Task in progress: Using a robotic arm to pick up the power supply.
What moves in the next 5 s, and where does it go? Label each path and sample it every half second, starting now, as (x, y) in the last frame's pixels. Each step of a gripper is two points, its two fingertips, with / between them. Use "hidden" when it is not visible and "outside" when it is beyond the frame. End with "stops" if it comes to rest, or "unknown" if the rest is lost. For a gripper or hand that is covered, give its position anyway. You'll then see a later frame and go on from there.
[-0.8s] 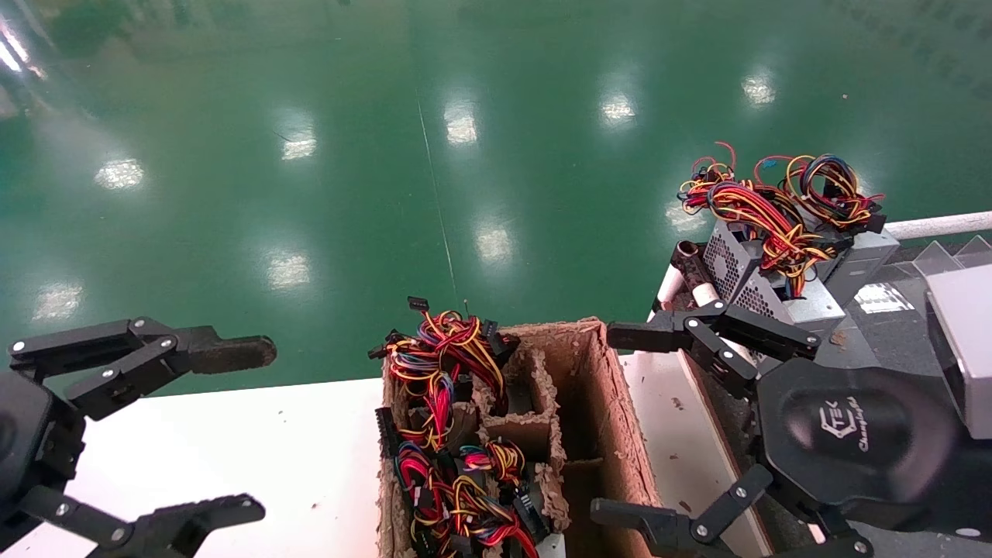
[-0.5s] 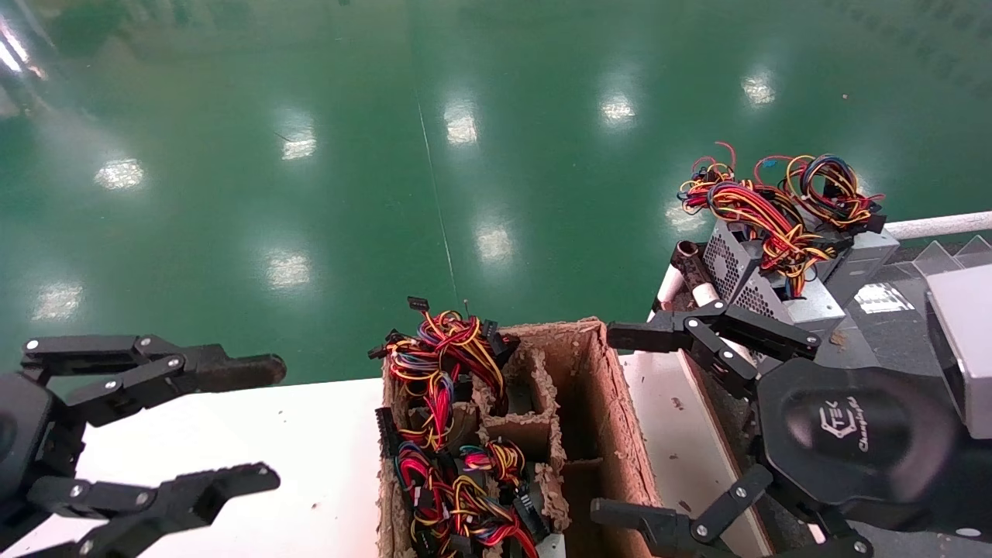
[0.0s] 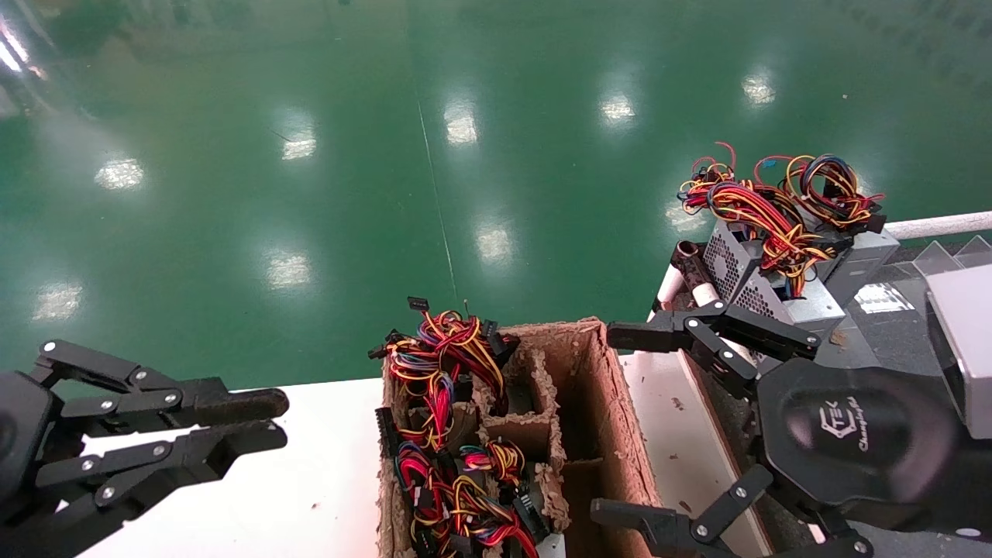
grey power supply with coloured cables: (515, 539) (515, 539) (515, 539) (515, 539) (515, 539) (515, 539) (514, 538) (514, 534) (519, 512) (550, 418) (686, 224)
robot's left gripper: (226, 465)/(232, 419) (230, 447)/(232, 435) (228, 455)/(232, 427) (216, 492)/(229, 397) (182, 549)/(213, 363) outside/(203, 352) stops
robot's right gripper: (598, 508)/(607, 368) (596, 511)/(605, 371) (556, 546)/(569, 422) outside/(517, 498) outside/(501, 521) outside/(502, 521) outside/(493, 521) (486, 548)/(490, 529) (492, 484)/(495, 472) (562, 308)/(566, 297) (766, 37)/(772, 28)

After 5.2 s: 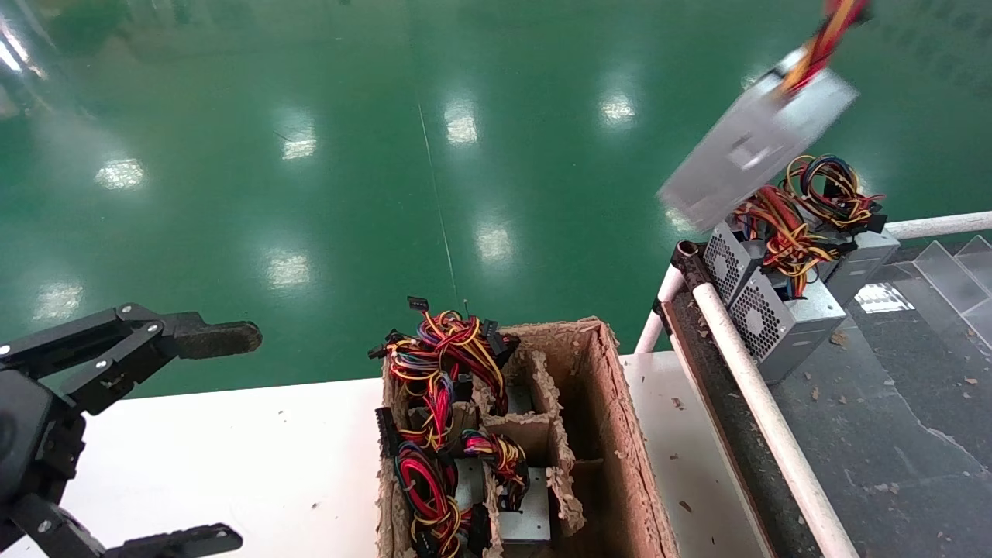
grey power supply with coloured cables: (763, 136) (899, 135) (942, 245) (915, 316) (880, 357) (862, 342) (853, 316) (846, 304) stops
robot's right gripper: outside outside outside outside (972, 256)/(978, 249) (934, 244)/(940, 237) (892, 217)/(899, 211) (864, 205)/(870, 199) (863, 205)/(871, 197) (837, 212)/(857, 191) (770, 246)/(799, 199)

